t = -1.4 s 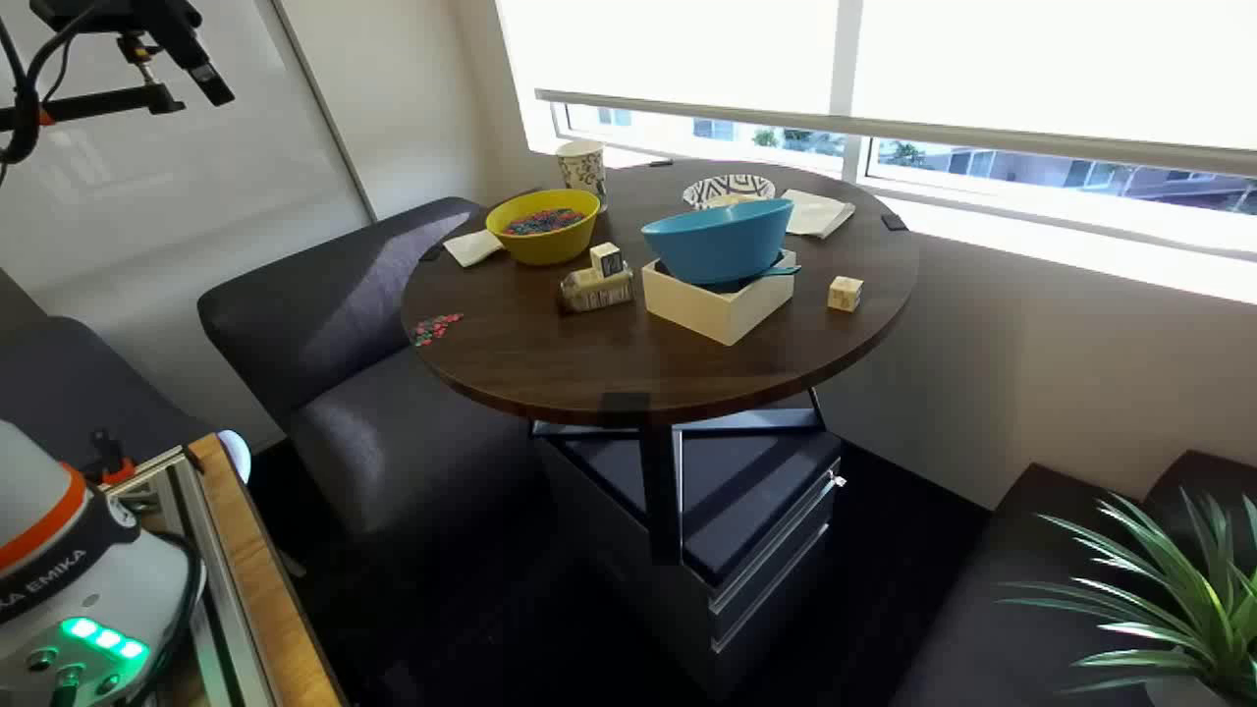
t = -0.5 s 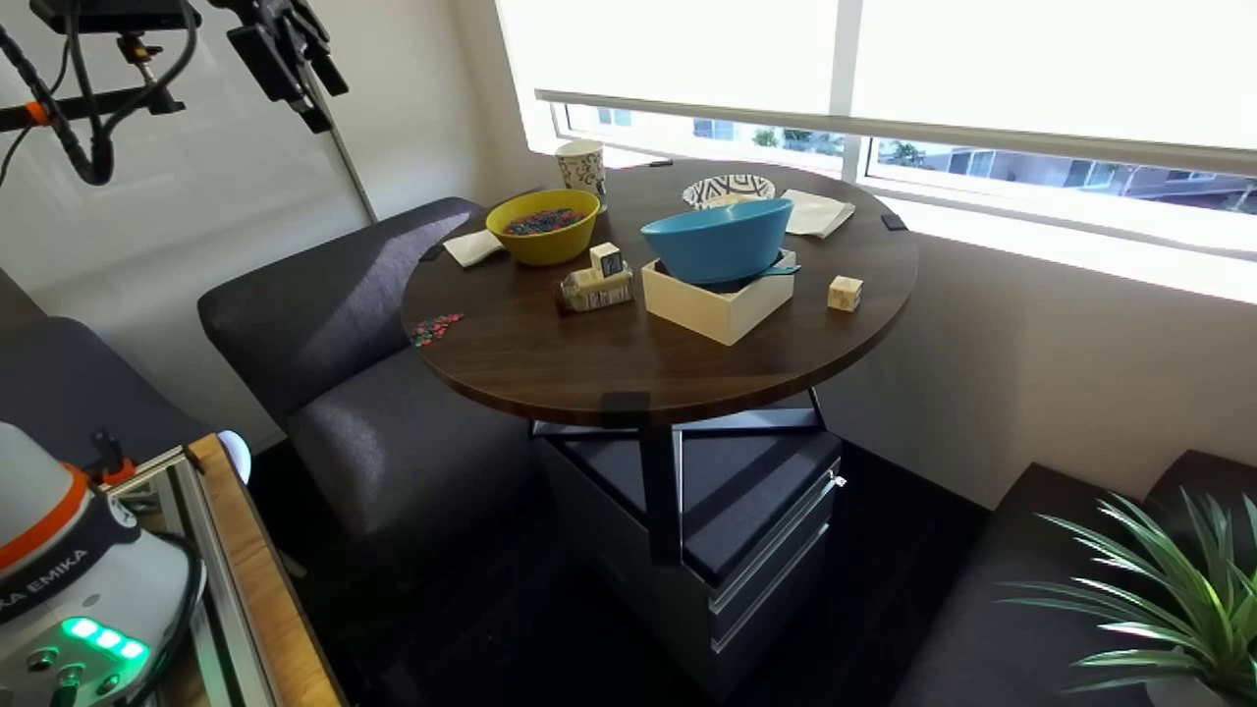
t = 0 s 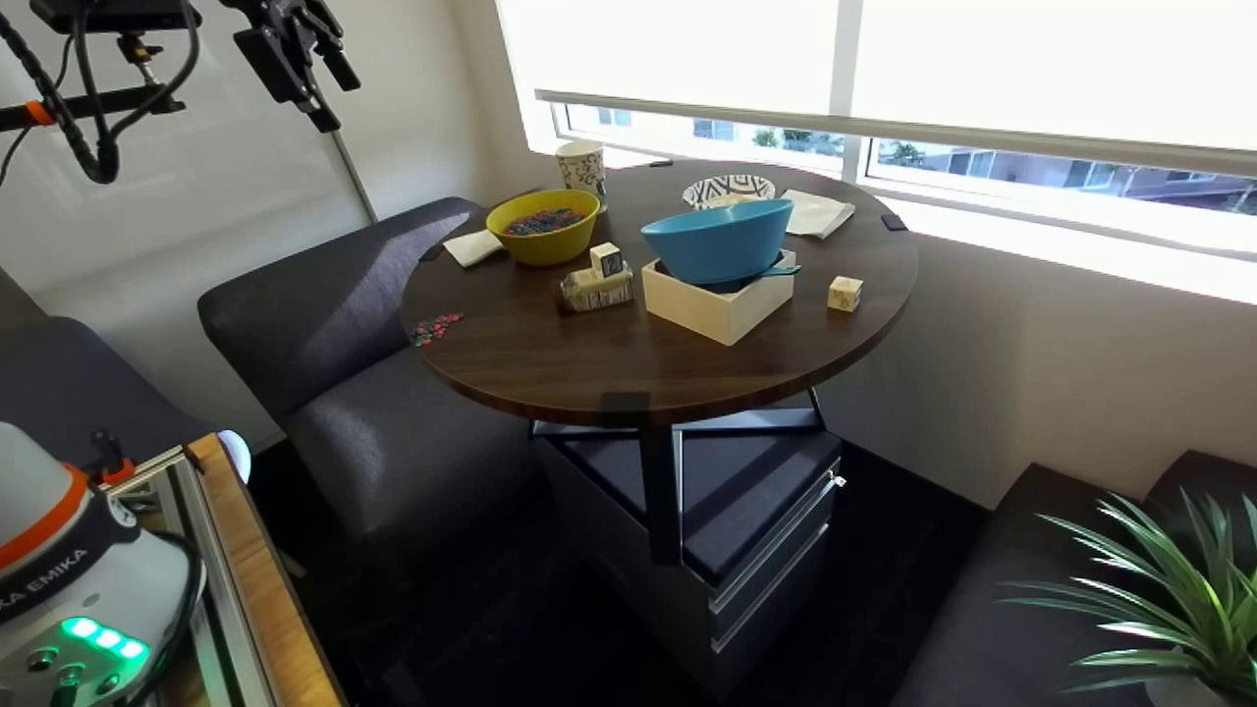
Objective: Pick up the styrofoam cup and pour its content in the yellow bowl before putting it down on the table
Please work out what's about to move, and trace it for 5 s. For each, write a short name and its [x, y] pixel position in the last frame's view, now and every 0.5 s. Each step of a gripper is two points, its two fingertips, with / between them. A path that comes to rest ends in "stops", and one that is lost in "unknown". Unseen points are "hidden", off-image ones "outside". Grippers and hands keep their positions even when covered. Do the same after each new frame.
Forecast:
gripper: [334, 128]/[353, 90] [344, 109]/[373, 74] [357, 108]/[382, 75] [405, 135]/[441, 105] [438, 144]/[479, 114] [444, 138]/[482, 107] [502, 119]/[522, 92] [530, 117]/[542, 92] [545, 144]/[554, 116] [562, 171]/[570, 150] [569, 169]/[572, 163]

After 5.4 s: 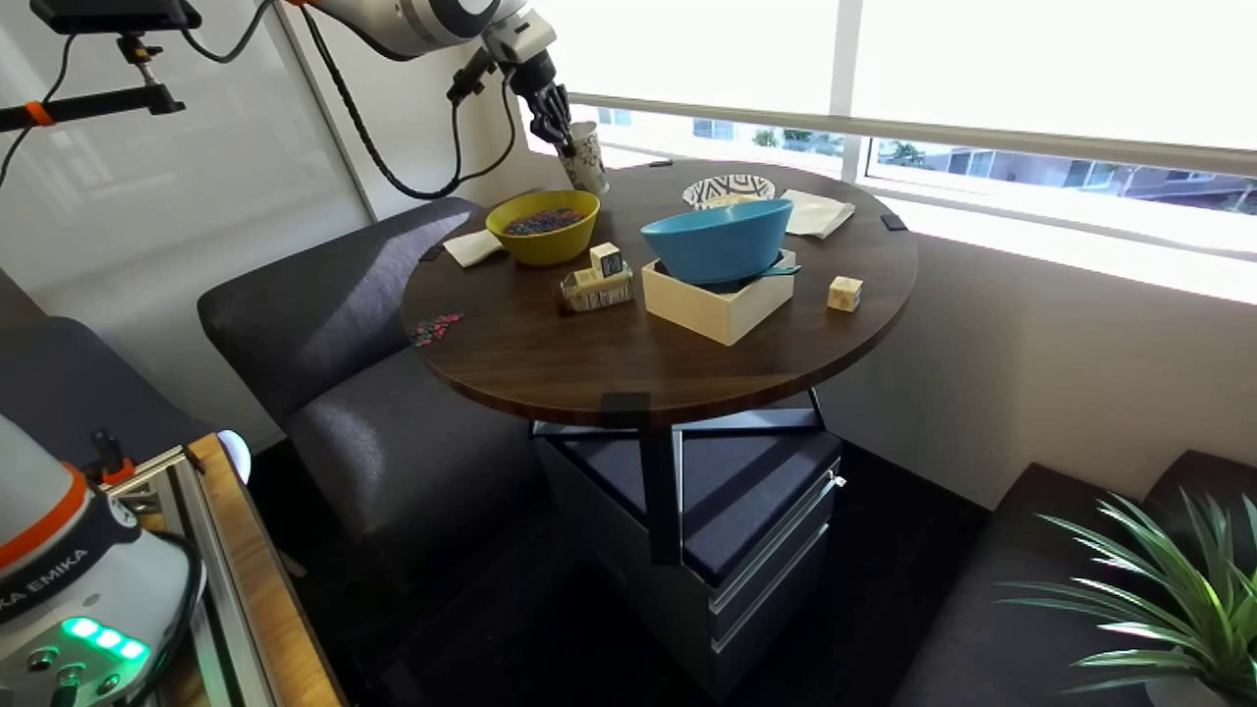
patterned white cup: [581, 159] [556, 105] [529, 112] [503, 122] [491, 141] [503, 146] [509, 142] [525, 134] [536, 112] [552, 98] [552, 87]
gripper: [572, 154]/[572, 153] [546, 86]/[546, 86] [492, 89]/[492, 89] [495, 86]/[495, 87] [484, 105]/[484, 106] [497, 110]/[497, 111] [500, 105]/[500, 106] [516, 95]/[516, 97] [526, 74]/[526, 76] [540, 61]/[540, 63] [542, 48]/[542, 50]

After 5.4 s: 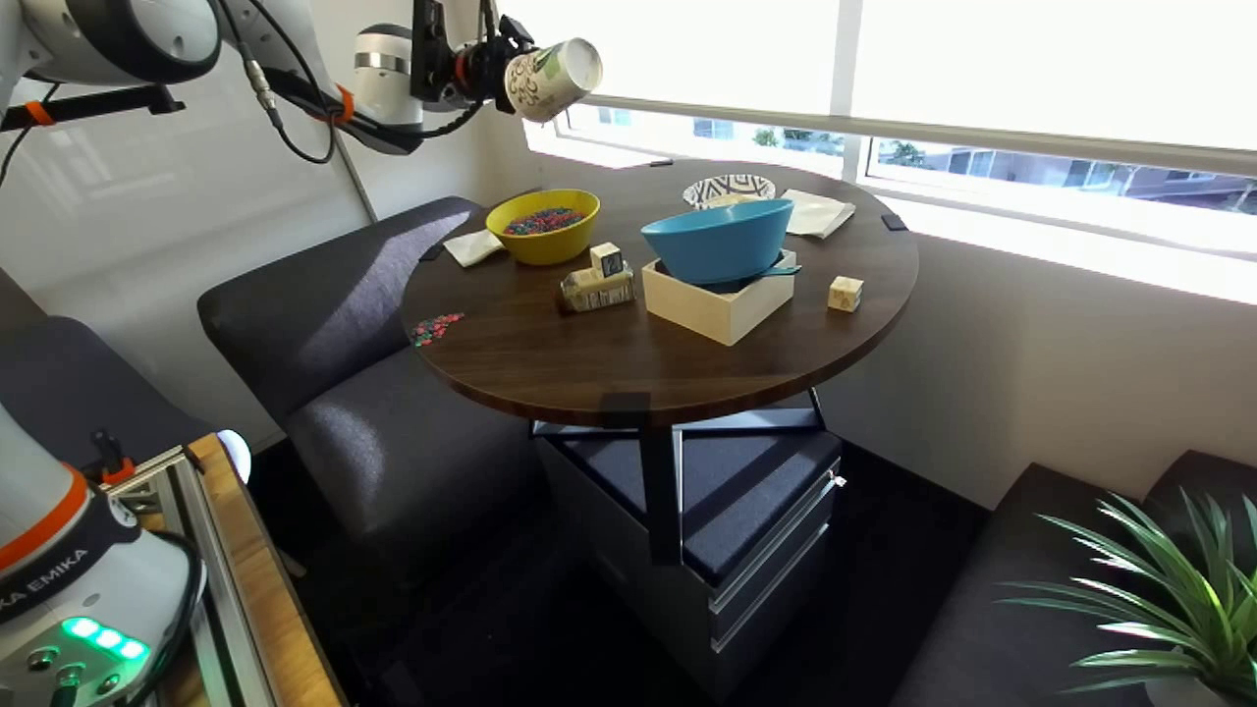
patterned white cup: [552, 79] [556, 60] [547, 45] [522, 33] [498, 72] [486, 106] [505, 108] [541, 106] [560, 114] [582, 124] [608, 133]
gripper: [544, 50]/[543, 52] [547, 37]/[546, 39] [546, 22]/[545, 24] outside [509, 34]/[508, 36] [502, 66]/[502, 67] [505, 76]/[505, 77] [541, 75]/[541, 76] [557, 90]/[558, 90] [573, 95]/[574, 94] [610, 114]/[611, 113]

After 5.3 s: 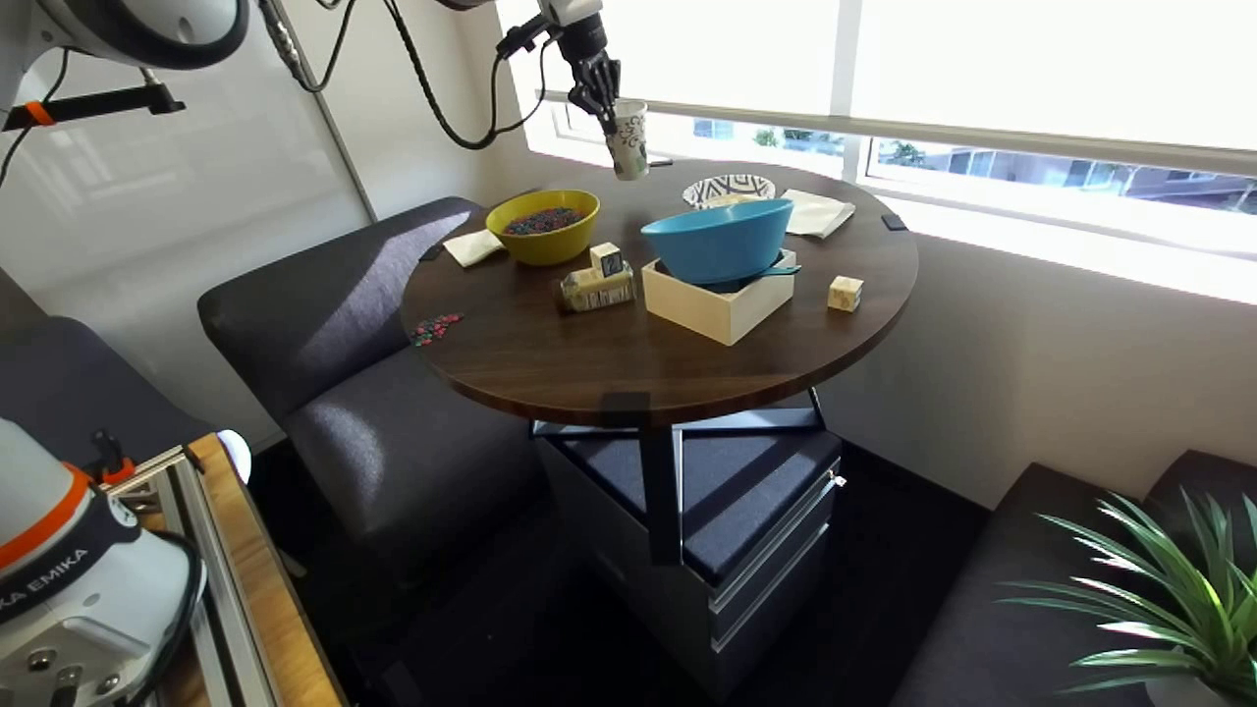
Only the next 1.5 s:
patterned white cup: [625, 139] [619, 160] [619, 171] [619, 171]
gripper: [613, 133]/[614, 132] [608, 150]/[609, 149] [597, 167]/[606, 160] [601, 108]/[624, 86]

